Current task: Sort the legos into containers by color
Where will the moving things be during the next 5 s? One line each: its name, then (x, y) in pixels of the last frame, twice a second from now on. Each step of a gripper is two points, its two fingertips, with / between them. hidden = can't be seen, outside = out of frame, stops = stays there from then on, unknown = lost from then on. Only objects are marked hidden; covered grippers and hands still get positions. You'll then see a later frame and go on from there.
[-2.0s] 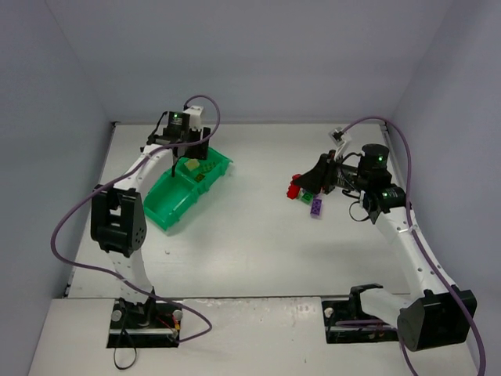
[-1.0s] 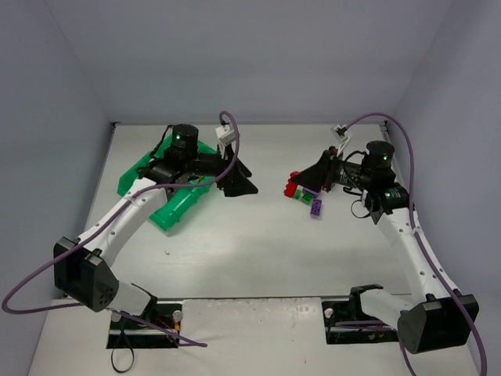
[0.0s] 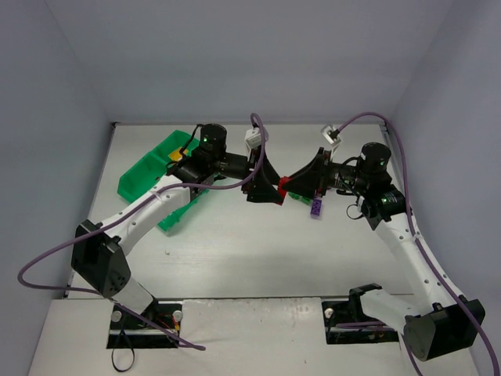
large red lego brick: (282, 190) (260, 181) (226, 169) (153, 158) (141, 163) (135, 167) (136, 168) (138, 168) (146, 183) (137, 190) (135, 191)
robot's left gripper: (284, 185)/(284, 199) (287, 192)/(287, 197) (259, 181)/(261, 185) (146, 163)/(154, 162) (131, 163)/(139, 162) (132, 169)/(140, 167) (133, 169)/(141, 167) (135, 169)/(143, 167) (136, 174)/(149, 171) (135, 171)/(154, 167) (190, 162)/(209, 165)
robot's right gripper: (282, 185)/(285, 180) (282, 184)/(285, 179) (283, 182)/(295, 171) (292, 179)/(307, 175) (292, 182)/(307, 179) (292, 182)/(308, 179) (292, 184)/(308, 182) (292, 185)/(308, 182) (292, 185)/(308, 183) (295, 184)/(312, 183) (316, 189)/(333, 196)

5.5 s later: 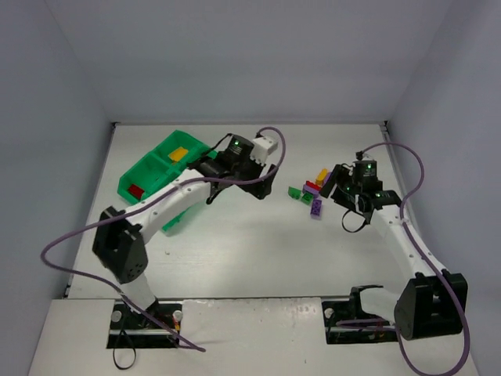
small green lego brick: (294, 193) (294, 193) (295, 192) (296, 190) hidden hidden (200, 172) hidden (198, 172) stops
robot's left gripper: (249, 178)/(268, 190) (279, 178)/(287, 197) (288, 185)/(293, 202) (290, 193)/(292, 197) (247, 158)/(250, 161) (209, 154)/(213, 155) (192, 148)/(211, 153) (246, 158)/(263, 166) (287, 187)/(304, 197) (297, 193)/(313, 203) (301, 195)/(316, 204)
robot's right gripper: (321, 191)/(338, 200) (323, 188)/(339, 195) (321, 196)/(337, 203) (321, 197)/(337, 204) (323, 198)/(339, 204) (323, 199)/(340, 205) (324, 201)/(341, 207) (329, 201)/(342, 207) (331, 202)/(344, 209) (333, 204)/(346, 212) (334, 205)/(348, 213)

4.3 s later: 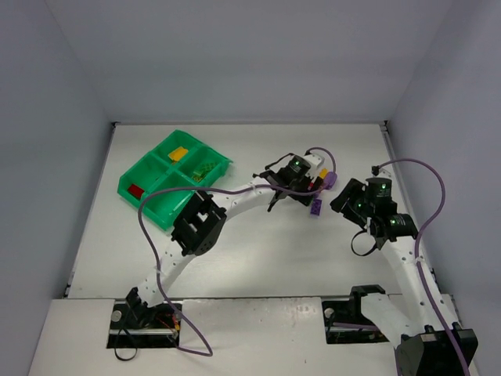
rectangular purple lego brick: (316, 208) (317, 208) (317, 206) (307, 212) (297, 219) (293, 222) (290, 226) (287, 228) (287, 228) (289, 229) hidden
robot's left gripper: (295, 190)/(312, 200) (301, 195)/(316, 205) (300, 192)/(316, 203) (303, 189)/(319, 200) (285, 207)/(296, 214) (277, 214)/(288, 220) (278, 214)/(289, 219) (273, 206)/(290, 214) (277, 211)/(304, 219) (274, 225)/(302, 226) (280, 229)/(286, 229)
robot's right gripper: (332, 203)/(346, 211) (333, 205)/(347, 213) (335, 205)/(349, 212) (336, 205)/(349, 211) (328, 215)/(330, 216) (304, 219)/(307, 221) (291, 220)/(295, 222) (296, 211)/(300, 213) (333, 205)/(344, 212) (332, 211)/(342, 218) (330, 214)/(341, 220)

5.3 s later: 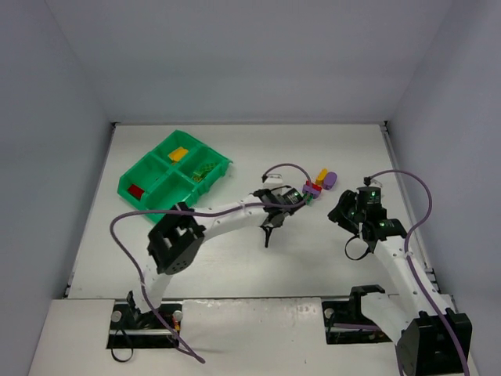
small green lego brick: (307, 198) (307, 198) (307, 198) (307, 198) (307, 198) hidden hidden hidden hidden (205, 166) (205, 166)
robot's left gripper: (261, 220)/(269, 220) (175, 187)/(184, 186) (160, 191)/(175, 191) (186, 176)/(207, 179) (278, 188)/(295, 198) (296, 197)/(312, 207) (301, 197)/(307, 201) (262, 179)/(269, 182) (210, 154)/(217, 156) (201, 155)/(212, 158) (206, 151)/(225, 156)
robot's right gripper: (330, 215)/(340, 220) (328, 216)/(338, 221) (328, 217)/(338, 222) (330, 216)/(340, 221) (337, 210)/(346, 215) (339, 210)/(349, 215) (340, 210)/(349, 216) (340, 210)/(350, 216) (340, 208)/(349, 214) (337, 209)/(347, 215) (334, 209)/(344, 215)

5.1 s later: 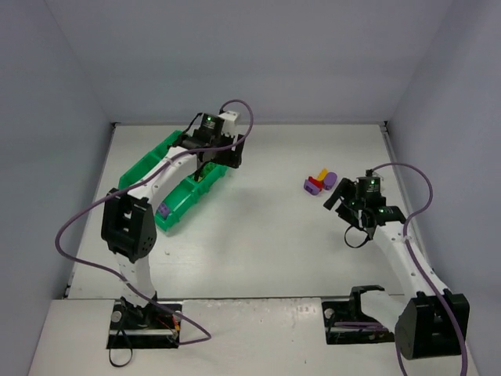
narrow red lego brick: (315, 183) (315, 183) hidden hidden (271, 208) (269, 216) (267, 222) (267, 222) (267, 222) (267, 221) (265, 202)
rounded purple lego brick: (312, 187) (312, 187) (311, 187) hidden hidden hidden (272, 223) (272, 223) (272, 223) (272, 223) hidden
robot's left gripper: (220, 156)/(239, 161) (208, 174)/(228, 178) (197, 193)/(218, 197) (195, 196)/(215, 200) (194, 198)/(215, 204) (196, 207)/(216, 213) (202, 209)/(221, 213) (220, 210)/(237, 214) (210, 207)/(228, 212) (208, 211)/(226, 215) (229, 209)/(243, 213)
robot's right gripper: (326, 204)/(346, 218) (307, 183)/(329, 196) (302, 181)/(321, 196) (299, 183)/(313, 191) (268, 215)/(282, 205) (256, 231)/(272, 211) (280, 195)/(294, 193) (275, 207)/(296, 214) (264, 213)/(283, 222) (267, 218)/(278, 223) (264, 195)/(275, 197)

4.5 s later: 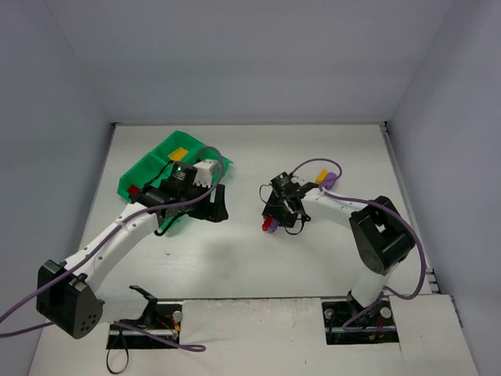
narrow red lego brick: (267, 222) (265, 202) (263, 187) (257, 188) (259, 187) (258, 184) (258, 182) (258, 180) stops
rounded purple lego brick: (272, 223) hidden hidden (264, 190) hidden (264, 187) (264, 186) hidden (263, 182) stops
robot's left gripper: (208, 211)/(226, 215) (225, 210)/(239, 215) (247, 202)/(258, 206) (244, 185)/(258, 188) (249, 185)/(263, 190) (247, 189)/(262, 195) (251, 185)/(264, 190) (251, 184)/(264, 188) (251, 183)/(262, 185) stops
robot's right gripper: (266, 217)/(279, 224) (265, 200)/(276, 203) (260, 184)/(269, 184) (255, 185)/(262, 185) (255, 184)/(263, 185) (255, 181)/(263, 183) (255, 180)/(263, 181) (254, 178)/(261, 179) stops

